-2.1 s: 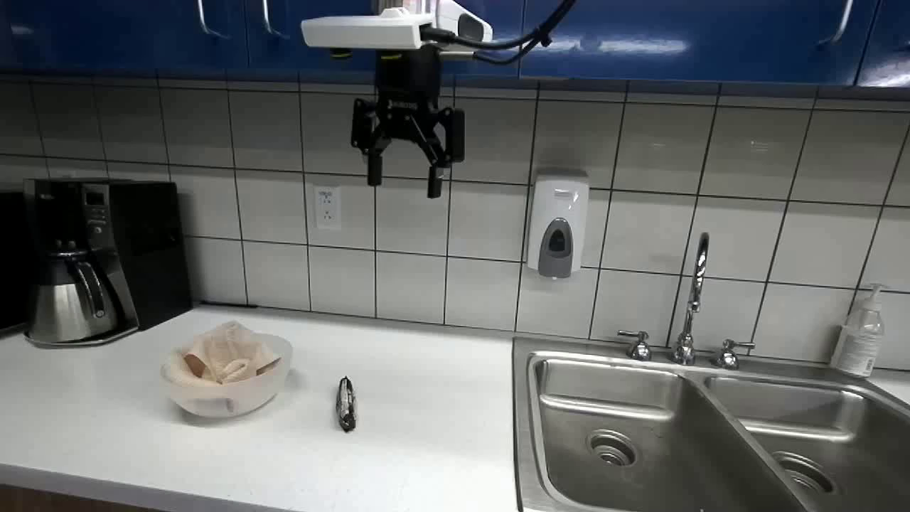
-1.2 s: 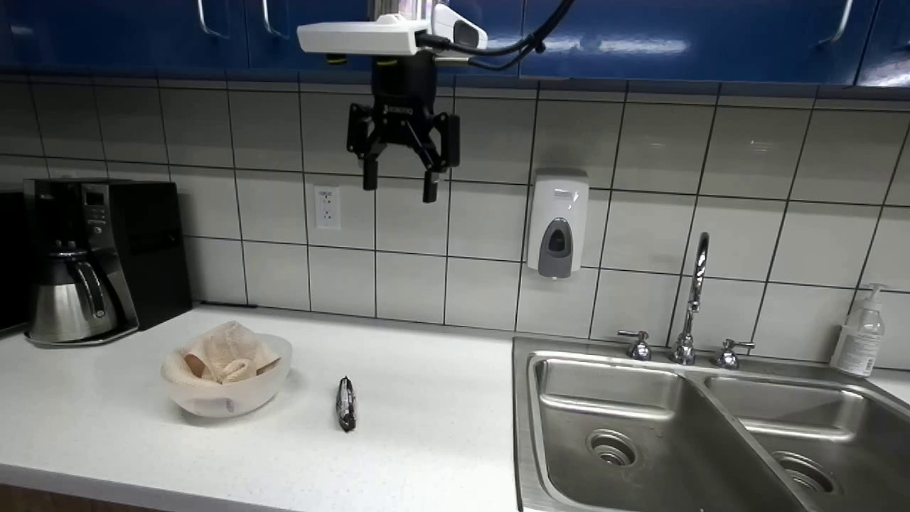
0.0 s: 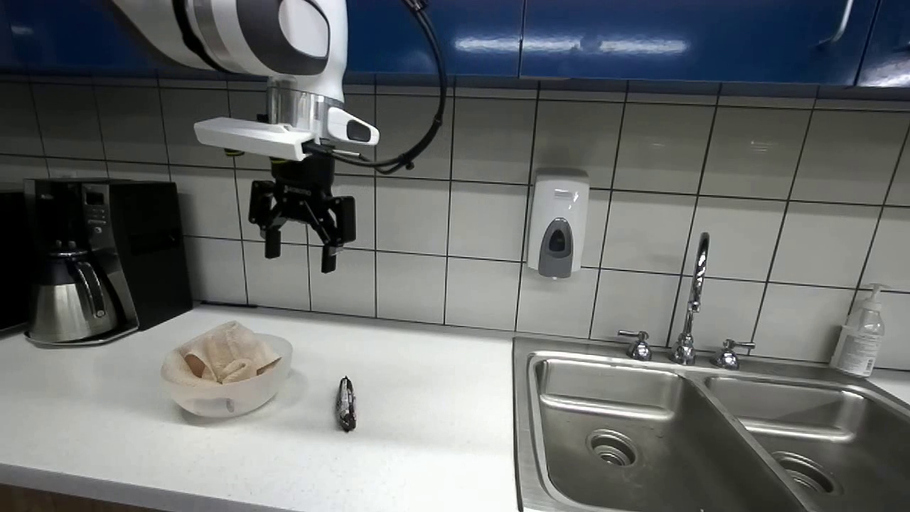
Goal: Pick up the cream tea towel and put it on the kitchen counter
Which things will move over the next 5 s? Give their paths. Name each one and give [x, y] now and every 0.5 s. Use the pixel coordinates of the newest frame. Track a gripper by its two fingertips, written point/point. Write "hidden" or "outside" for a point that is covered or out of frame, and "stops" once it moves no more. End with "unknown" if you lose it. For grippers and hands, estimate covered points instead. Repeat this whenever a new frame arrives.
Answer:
gripper: [329, 271]/[276, 259] [299, 303]/[246, 292] [290, 322]/[242, 311] [280, 321]/[238, 309] [258, 320]/[220, 308] [233, 334]/[197, 320] [235, 342]/[199, 329] [229, 360]/[191, 347] [228, 368]/[188, 356] [235, 381]/[193, 369] [249, 380]/[207, 368]

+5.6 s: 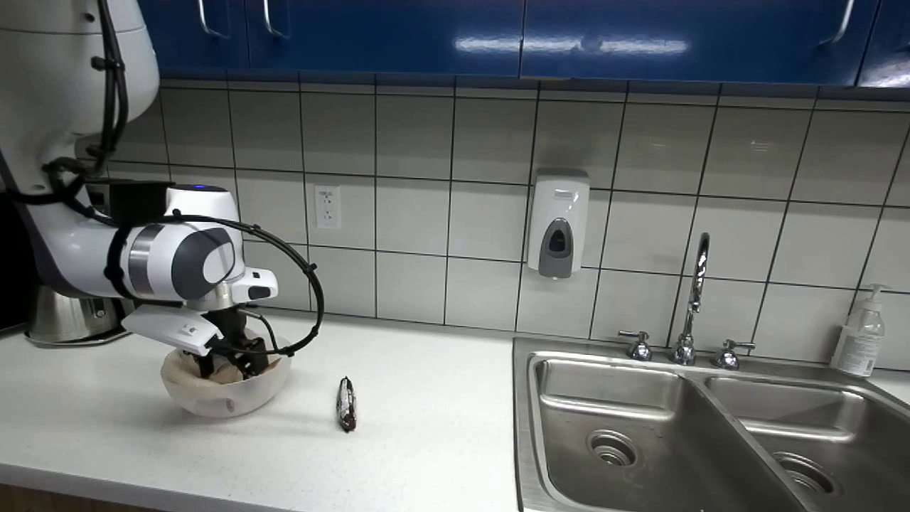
cream tea towel: [223, 367] [223, 367] [223, 367] [224, 365] [226, 360] [229, 350] [237, 332] [259, 307] [303, 276] [352, 254] [402, 259]
gripper: [250, 386]/[207, 375] [240, 387]/[216, 380] [231, 385]/[230, 385] [242, 363]/[241, 362] [234, 308]/[232, 307] [231, 270]/[230, 270] [255, 232]/[253, 232] [276, 198]/[275, 197] [321, 171]/[319, 170] [370, 143]/[369, 143] [416, 151]/[414, 151]

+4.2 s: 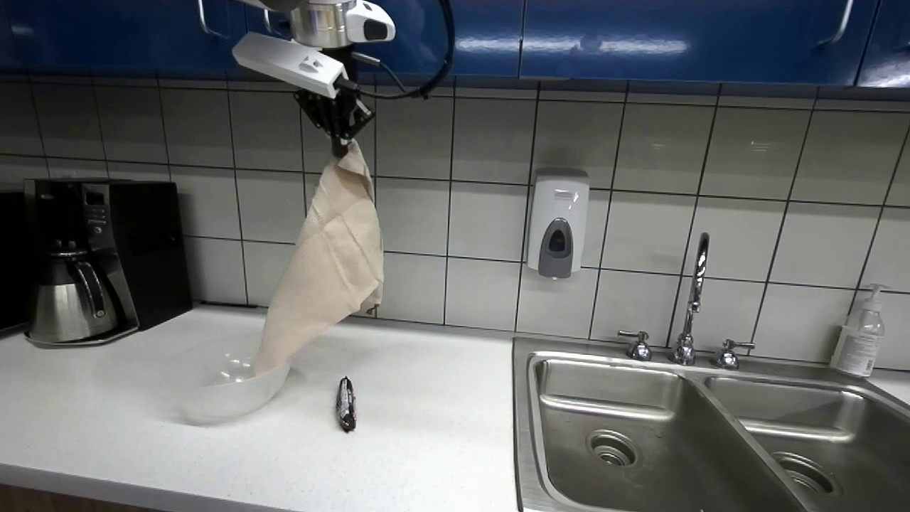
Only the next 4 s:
cream tea towel: [328, 262] [367, 248] [426, 268] [430, 338] [438, 395] [443, 417] [443, 426] [442, 434] [441, 438]
gripper: [344, 155]/[342, 154] [389, 146]/[388, 146] [430, 156]/[428, 155] [451, 212]/[449, 212] [457, 281]/[456, 281] [464, 328]/[463, 328] [442, 338]/[422, 333] [389, 307]/[341, 294] [386, 304]/[335, 291]

